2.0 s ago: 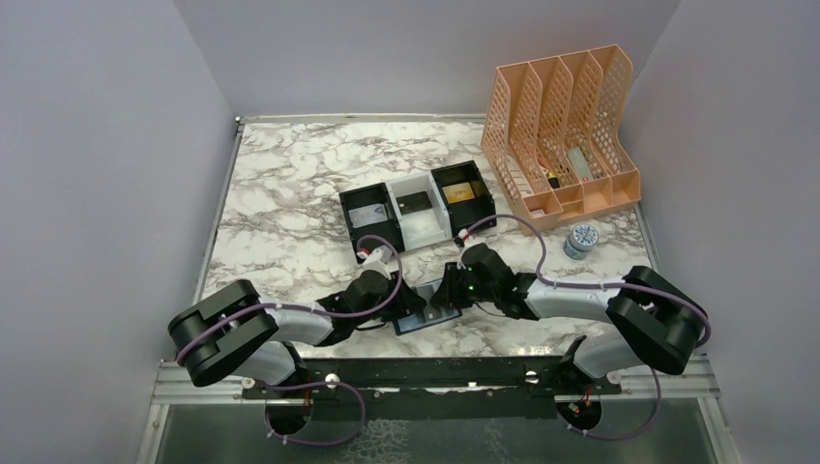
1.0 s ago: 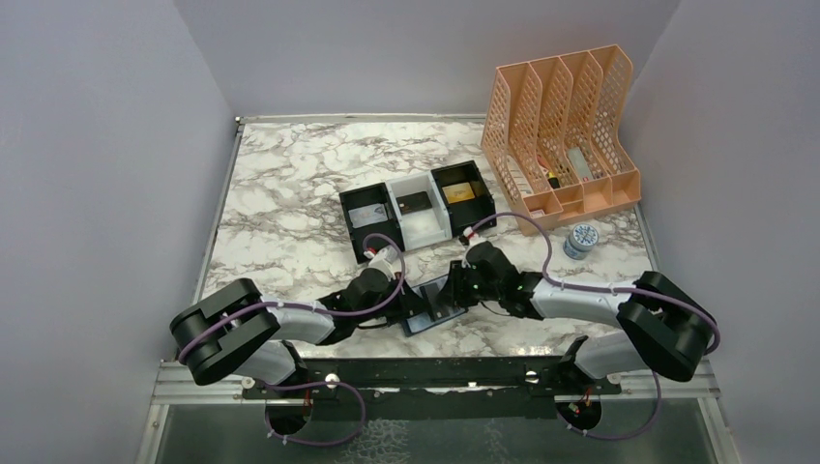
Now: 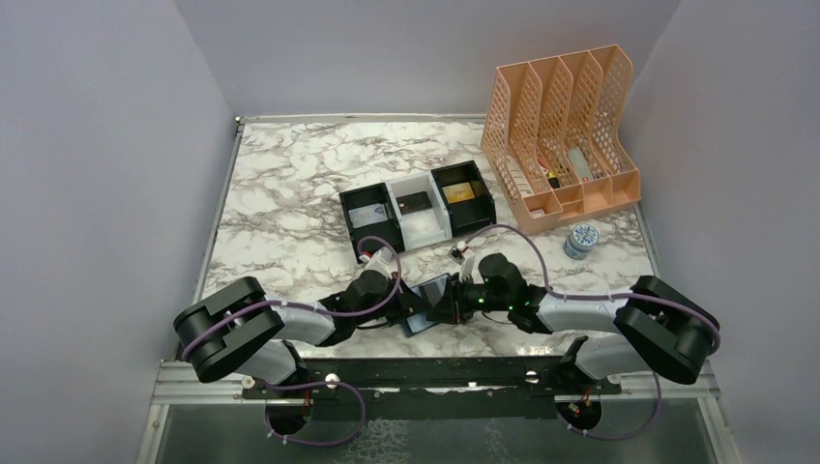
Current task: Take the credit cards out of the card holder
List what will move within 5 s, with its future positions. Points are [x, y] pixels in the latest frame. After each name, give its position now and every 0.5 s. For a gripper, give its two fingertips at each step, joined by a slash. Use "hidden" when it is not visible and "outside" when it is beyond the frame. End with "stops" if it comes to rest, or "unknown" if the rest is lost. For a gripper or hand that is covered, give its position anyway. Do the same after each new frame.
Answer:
black credit card: [432, 301] [432, 299] [431, 299] [430, 300] [429, 301] [421, 302] [408, 296] [397, 282] [406, 282] [418, 288] [421, 286]
robot's left gripper: [432, 305]/[432, 305] [432, 302]/[432, 302] [432, 303]/[432, 303] [427, 306]/[427, 306] [425, 306]/[433, 303] [421, 304]/[421, 304] [408, 298]/[408, 298] [402, 293]/[402, 293] [407, 286]/[407, 286] [417, 292]/[417, 292] [418, 290]/[418, 290]
robot's right gripper: [427, 317]/[428, 316] [428, 320]/[429, 319] [441, 295]/[444, 294] [440, 295]/[443, 294] [437, 295]/[440, 294] [438, 294]/[441, 293] [448, 271]/[457, 270] [450, 275]/[465, 273] [444, 287]/[449, 279] [430, 287]/[431, 281] [427, 288]/[427, 287]

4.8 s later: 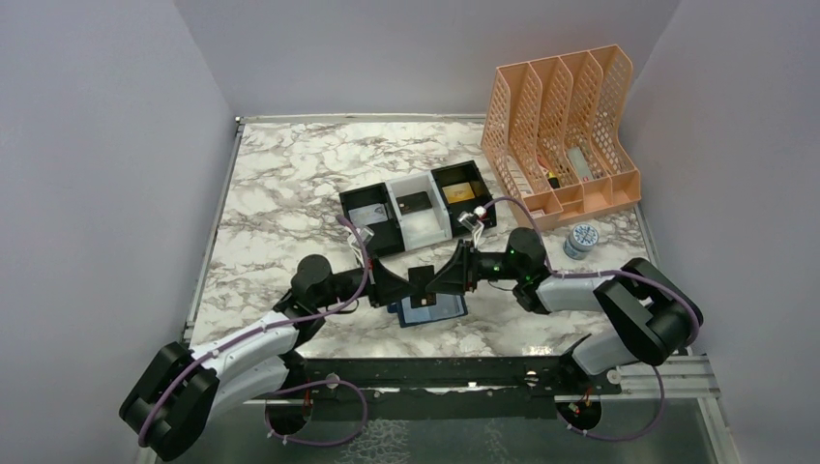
black credit card: [422, 286] [420, 287] [422, 288] [433, 247] [432, 214] hidden hidden hidden hidden hidden hidden
robot's left gripper: [419, 289]/[419, 289] [418, 291]/[418, 291] [419, 291]/[419, 291] [396, 272]/[413, 276] [355, 283]/[382, 275] stops
robot's right gripper: [426, 288]/[426, 285] [426, 288]/[426, 287] [424, 289]/[424, 289] [434, 249]/[434, 249] [436, 215]/[436, 215] [420, 201]/[420, 201] [418, 194]/[418, 194] [413, 192]/[413, 192] [413, 196]/[413, 195] [411, 201]/[413, 196] [407, 205]/[410, 197]

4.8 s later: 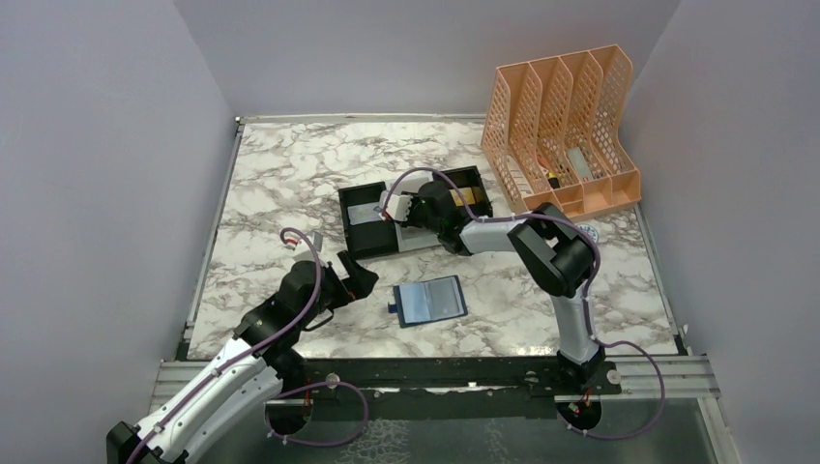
robot's left gripper: [348, 285]/[376, 275] [352, 287]/[380, 278] [379, 281]/[403, 276] [403, 296]/[423, 297] [401, 301]/[419, 302] [404, 305]/[410, 305] [405, 304]/[409, 305] [404, 305]/[408, 305] [403, 303]/[408, 303] [392, 299]/[401, 299] [388, 296]/[403, 297]
robot's right gripper: [409, 205]/[411, 197] [407, 205]/[410, 195] [426, 192]/[438, 185] [451, 284]/[459, 282] [447, 301]/[453, 301] [445, 302]/[452, 301] [435, 304]/[441, 304] [427, 299]/[432, 299] [425, 298]/[429, 299] [407, 299]/[411, 299] [418, 288]/[424, 287]

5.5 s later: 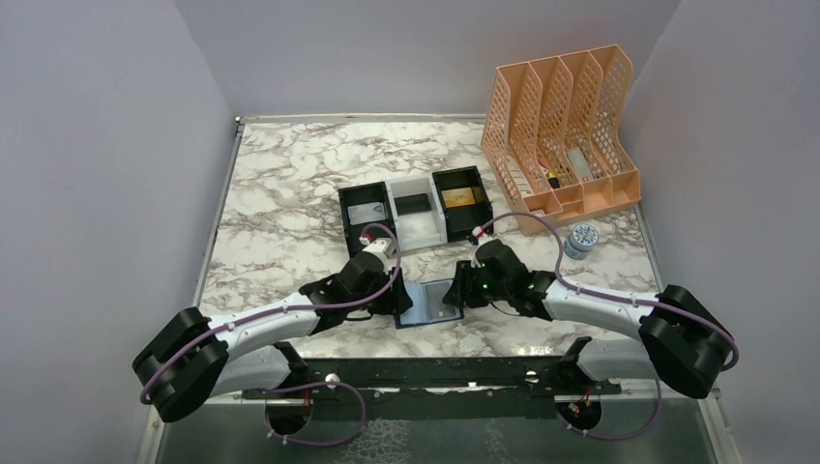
robot's right gripper: [445, 299]/[453, 299] [442, 305]/[450, 304] [436, 307]/[443, 306] [442, 306]/[450, 305] [439, 309]/[446, 308] [435, 307]/[441, 306] [424, 302]/[429, 302] [410, 303]/[414, 303] [416, 298]/[421, 297] [420, 307]/[425, 307] [416, 307]/[420, 307]

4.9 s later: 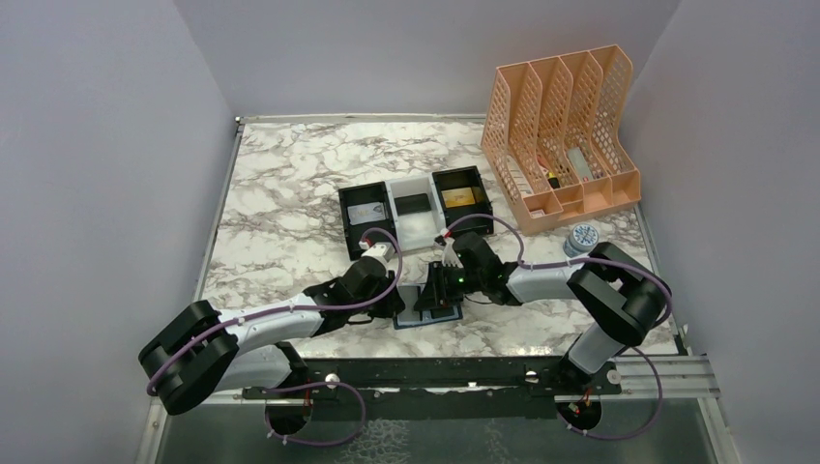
robot's right gripper: [415, 308]/[420, 307] [419, 301]/[423, 301] [422, 297]/[425, 297] [418, 302]/[418, 302] [421, 301]/[421, 301] [423, 305]/[423, 305] [424, 303]/[424, 303] [429, 304]/[429, 304] stops

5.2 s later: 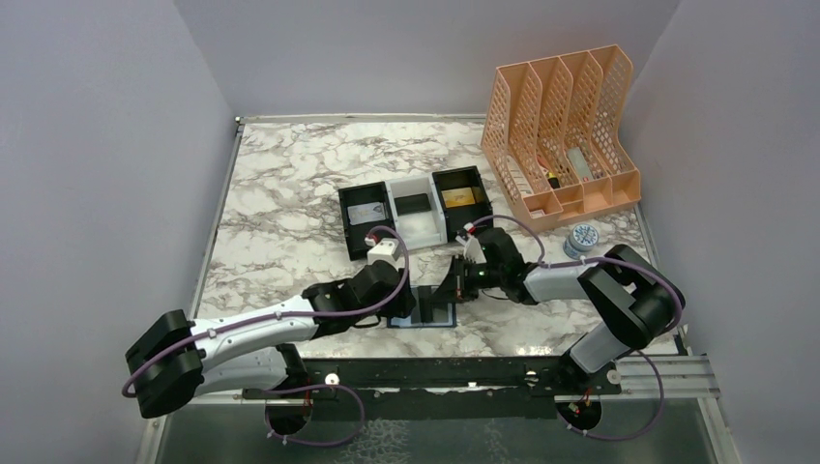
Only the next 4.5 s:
black credit card: [427, 304] [427, 304] [427, 304] [427, 304] [427, 304] [427, 303] [427, 302] [435, 292] [447, 274] [454, 271]
robot's left gripper: [399, 299]/[415, 301] [414, 308]/[418, 309] [412, 306]/[413, 306] [408, 306]/[410, 306] [403, 304]/[409, 305] [415, 309]/[418, 310] stops
robot's right gripper: [431, 299]/[431, 299] [431, 300]/[431, 300] [429, 304]/[430, 304] [430, 303]/[430, 303] [433, 304]/[433, 304] [429, 304]/[431, 304] [428, 303]/[428, 304] [433, 292]/[433, 292] [449, 276]/[449, 276] [459, 273]/[459, 273]

